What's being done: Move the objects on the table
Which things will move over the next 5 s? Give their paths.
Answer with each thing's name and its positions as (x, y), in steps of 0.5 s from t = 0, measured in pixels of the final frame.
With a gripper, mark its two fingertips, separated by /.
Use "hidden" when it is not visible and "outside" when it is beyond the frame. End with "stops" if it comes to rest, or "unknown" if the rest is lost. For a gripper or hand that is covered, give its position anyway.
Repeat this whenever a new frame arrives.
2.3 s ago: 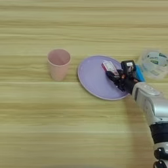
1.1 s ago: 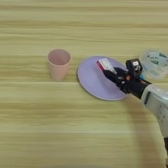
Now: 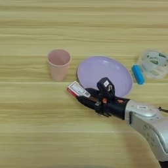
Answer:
small red and white box: (79, 91) (77, 95) (76, 97) stops
purple plate: (105, 78) (105, 78) (106, 78) (107, 76) (108, 75) (108, 76) (109, 77) (110, 79) stops
black robot gripper: (76, 97)/(85, 89) (75, 101)/(83, 92) (74, 100)/(83, 91) (73, 94)/(85, 83) (72, 87)/(88, 76) (81, 85)/(98, 77) (90, 82)/(108, 77) (96, 86)/(115, 82) (95, 89)/(114, 84) (93, 81)/(112, 75) (82, 80)/(100, 70)

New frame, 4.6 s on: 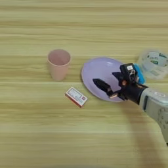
black robot gripper: (92, 79)/(112, 73) (79, 80)/(97, 69) (69, 81)/(86, 66) (64, 80)/(80, 64) (60, 78)/(75, 62) (56, 79)/(71, 62) (53, 77)/(69, 61) (51, 77)/(66, 61) (50, 76)/(65, 61) (49, 75)/(65, 60) (51, 71)/(67, 58)

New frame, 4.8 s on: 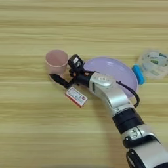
purple plate: (110, 80) (110, 80) (110, 80) (110, 80) (110, 80) (110, 80) (110, 80) (110, 80) (110, 80) (110, 80) (107, 77)
pink cup: (57, 66) (64, 58) (70, 50) (87, 55) (106, 63) (110, 64) (111, 64) (111, 64) (111, 64) (111, 64) (108, 61)
black robot gripper: (49, 74)/(64, 60) (55, 66)/(71, 54) (61, 57)/(78, 48) (76, 61)/(94, 54) (94, 67)/(113, 63) (95, 71)/(116, 66) (100, 67)/(123, 61) (109, 78)/(131, 70) (119, 93)/(139, 81) (126, 110)/(145, 97) (115, 107)/(134, 95)

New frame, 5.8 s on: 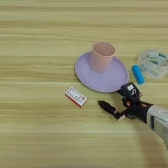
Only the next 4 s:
small red and white box: (76, 97) (76, 97) (76, 97) (76, 97) (76, 97) (76, 97) (75, 98) (79, 95) (112, 72)
black robot gripper: (98, 101)/(115, 91) (94, 107)/(110, 94) (88, 112)/(103, 96) (77, 109)/(92, 93) (68, 105)/(83, 90) (66, 106)/(80, 91) (69, 103)/(79, 93) (75, 99)/(83, 91) (107, 75)/(117, 70)

